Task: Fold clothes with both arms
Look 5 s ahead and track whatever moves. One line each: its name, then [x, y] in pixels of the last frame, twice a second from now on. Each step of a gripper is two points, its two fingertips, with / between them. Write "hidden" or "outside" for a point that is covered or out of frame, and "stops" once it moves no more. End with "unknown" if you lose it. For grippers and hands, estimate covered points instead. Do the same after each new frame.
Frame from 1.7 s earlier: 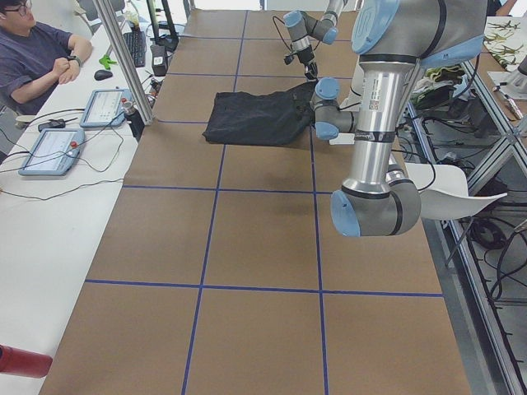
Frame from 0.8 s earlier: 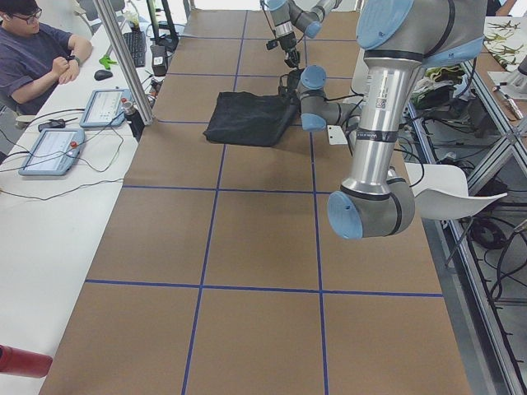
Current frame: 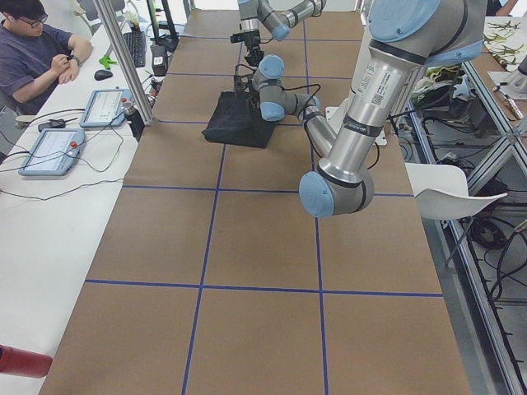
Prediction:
black garment: [245, 117] [241, 118] [238, 119] [236, 119] stops
robot's left gripper: [252, 101]/[252, 100] [230, 107]/[230, 106] [222, 118]/[222, 117] [216, 118]/[215, 118] [211, 122]/[211, 122] [209, 118]/[208, 117] [207, 115]/[203, 102] [197, 115]/[191, 97] [194, 119]/[188, 100] [202, 135]/[199, 114] [206, 145]/[203, 124]
robot's right gripper: [260, 74]/[260, 74] [243, 81]/[243, 81] [237, 85]/[238, 84] [236, 86]/[236, 86] [234, 86]/[235, 86] [234, 86]/[234, 86] [226, 82]/[231, 80] [220, 78]/[232, 73] [227, 85]/[236, 81] [244, 104]/[247, 94] [264, 118]/[261, 105]

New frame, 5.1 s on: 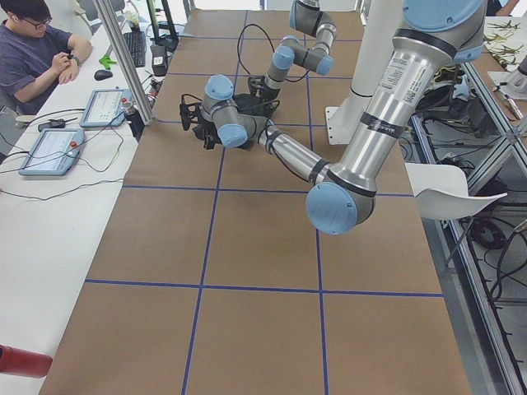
robot's left gripper: [207, 146]/[203, 126] [208, 152]/[205, 131] [209, 154]/[205, 134] [209, 155]/[205, 134] [209, 155]/[205, 134] [209, 154]/[206, 134] [209, 152]/[206, 131] [209, 148]/[205, 128] [208, 142]/[204, 122] [208, 140]/[204, 120] [206, 135]/[202, 115]
robot's right gripper: [264, 118]/[261, 105] [260, 119]/[256, 107] [259, 122]/[255, 110] [260, 123]/[256, 114] [259, 123]/[257, 117] [257, 119]/[257, 119] [249, 110]/[249, 110] [232, 92]/[232, 92] [216, 82]/[216, 82] [215, 83]/[215, 83] [215, 86]/[212, 77]

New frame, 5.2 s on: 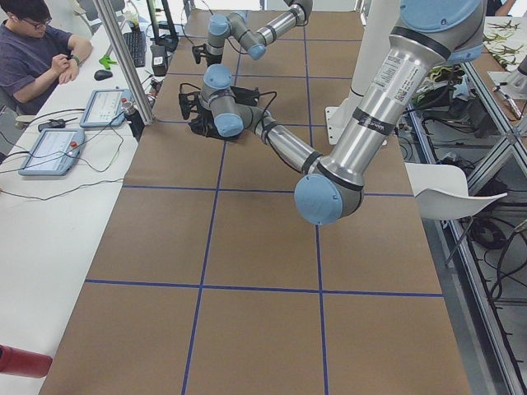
robot's left gripper: [206, 134]/[202, 114] [206, 131]/[201, 111] [205, 129]/[201, 108] [205, 128]/[201, 108] [208, 136]/[206, 115] [193, 168]/[200, 148] [179, 202]/[190, 182] [177, 223]/[187, 201] [186, 245]/[196, 221] [193, 265]/[207, 242] [209, 269]/[222, 244]
robot's right gripper: [215, 85]/[211, 73] [221, 88]/[217, 76] [226, 88]/[222, 76] [221, 75]/[217, 64] [218, 49]/[215, 39] [226, 28]/[223, 19] [230, 18]/[229, 10] [239, 12]/[240, 6] [248, 8]/[249, 2] [257, 8]/[258, 2] [259, 8]/[260, 3]

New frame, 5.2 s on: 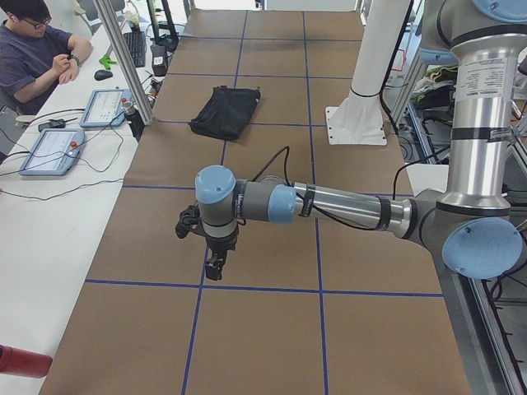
robot's left gripper: [219, 277]/[232, 251] [240, 295]/[251, 267] [235, 293]/[247, 265] [231, 291]/[243, 262] [229, 289]/[241, 261] [230, 289]/[239, 259] stops

